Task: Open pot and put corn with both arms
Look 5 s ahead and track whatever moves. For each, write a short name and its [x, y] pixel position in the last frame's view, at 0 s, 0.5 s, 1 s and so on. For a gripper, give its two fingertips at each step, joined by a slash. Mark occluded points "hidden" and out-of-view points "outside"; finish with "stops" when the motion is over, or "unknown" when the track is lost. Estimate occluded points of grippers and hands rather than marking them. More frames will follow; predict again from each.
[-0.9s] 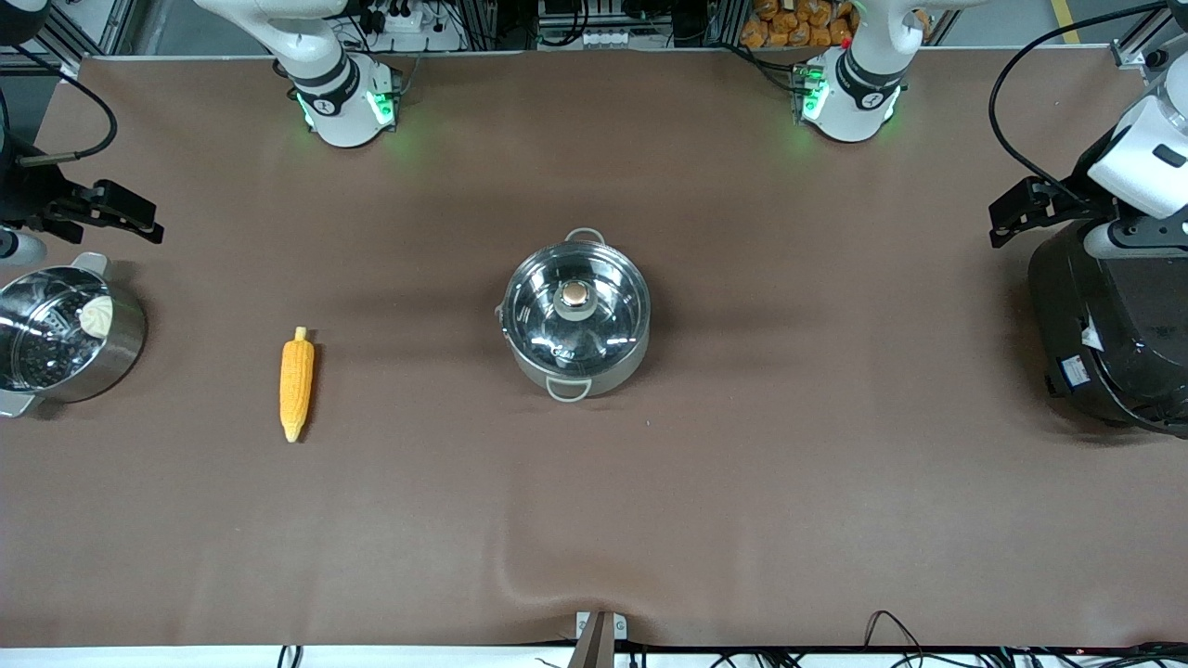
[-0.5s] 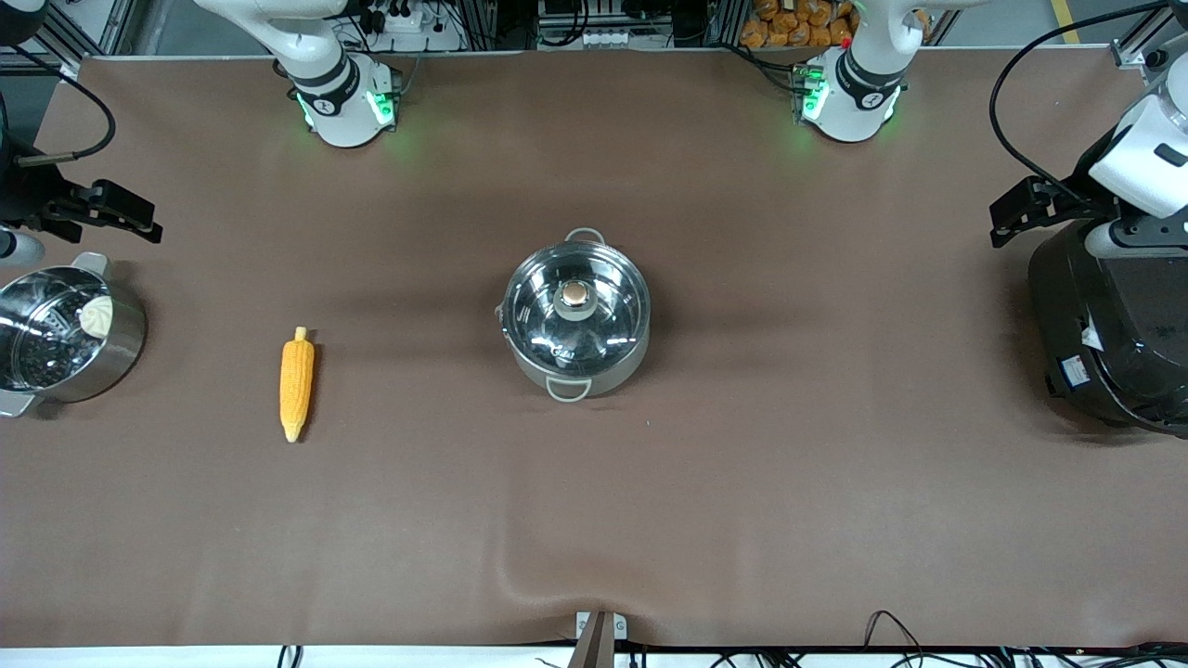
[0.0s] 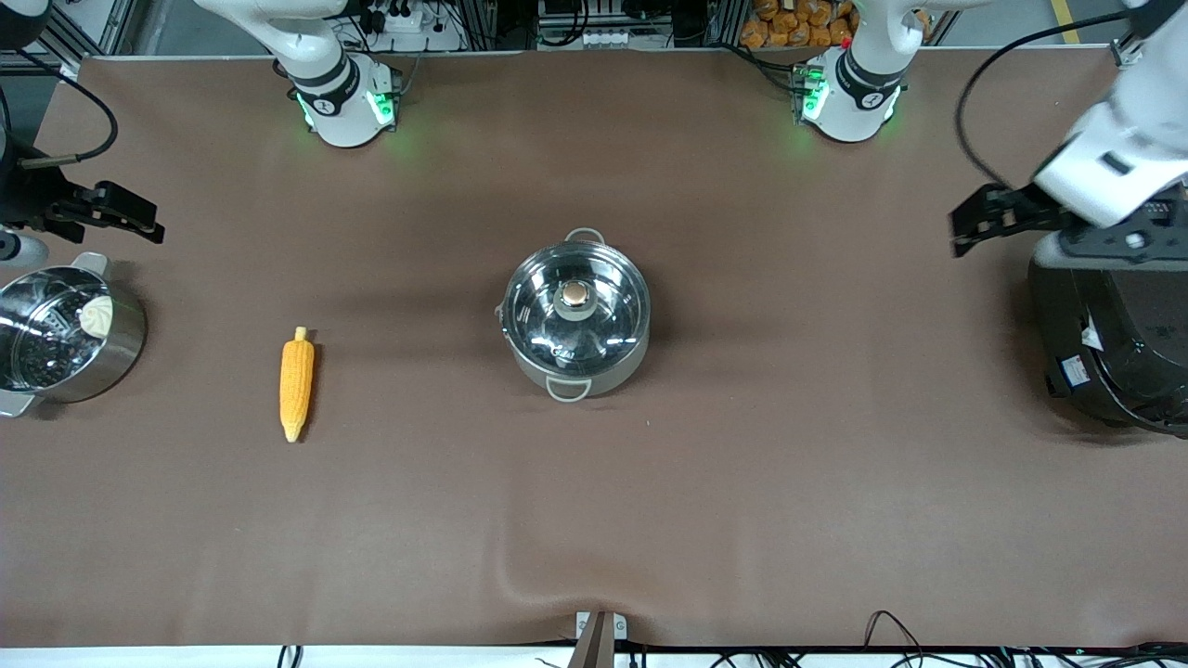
yellow corn cob: [295, 384] [295, 384] [295, 384] [295, 384] [295, 384] [295, 384] [299, 385] [303, 385] [308, 386] [371, 372] [441, 356]
glass pot lid with knob: [575, 306] [575, 306] [575, 306] [575, 306] [575, 306] [575, 306] [604, 304] [633, 301] [662, 299] [746, 306] [835, 314]
robot's left gripper: [963, 251]/[1044, 253] [792, 286]/[862, 270] [633, 321]/[688, 292] [576, 317]/[625, 287] [564, 307]/[611, 279] [562, 308]/[604, 284] [565, 306]/[591, 292] [565, 307]/[590, 293] [633, 288]/[663, 273] [827, 296]/[860, 284] [853, 308]/[881, 298]
robot's right gripper: [86, 236]/[159, 237] [133, 270]/[199, 270] [212, 337]/[267, 335] [251, 370]/[300, 366] [260, 373]/[309, 368] [266, 374]/[313, 368] [281, 381]/[326, 376] [282, 378]/[323, 371] [296, 376]/[318, 369] [317, 376]/[337, 364] [400, 347]/[419, 332]

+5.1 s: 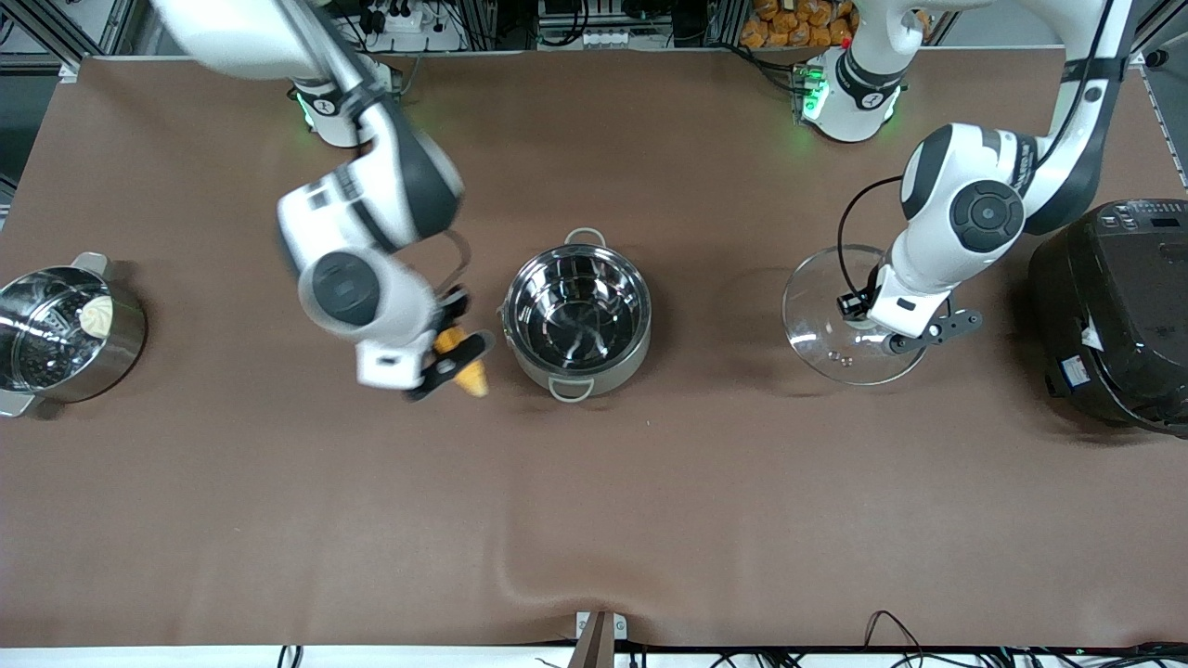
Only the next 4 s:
yellow corn cob: [457, 353] [564, 323] [574, 316] [576, 312] stops
glass pot lid with knob: [856, 315] [856, 331] [852, 335] [849, 338] stops
robot's left gripper: [851, 314]/[879, 305] [853, 331]/[878, 323] [844, 340]/[867, 332] [853, 361]/[899, 344] [948, 324]/[1012, 297] [1017, 253]/[1094, 230] [1024, 237]/[1105, 219] [1001, 247]/[1083, 239] [982, 256]/[1060, 252]
robot's right gripper: [430, 336]/[450, 321] [538, 296]/[557, 283] [555, 296]/[571, 282] [560, 304]/[585, 285] [506, 325]/[553, 296] [323, 361]/[384, 340] [135, 325]/[207, 311] [80, 243]/[157, 238] [76, 227]/[151, 223]

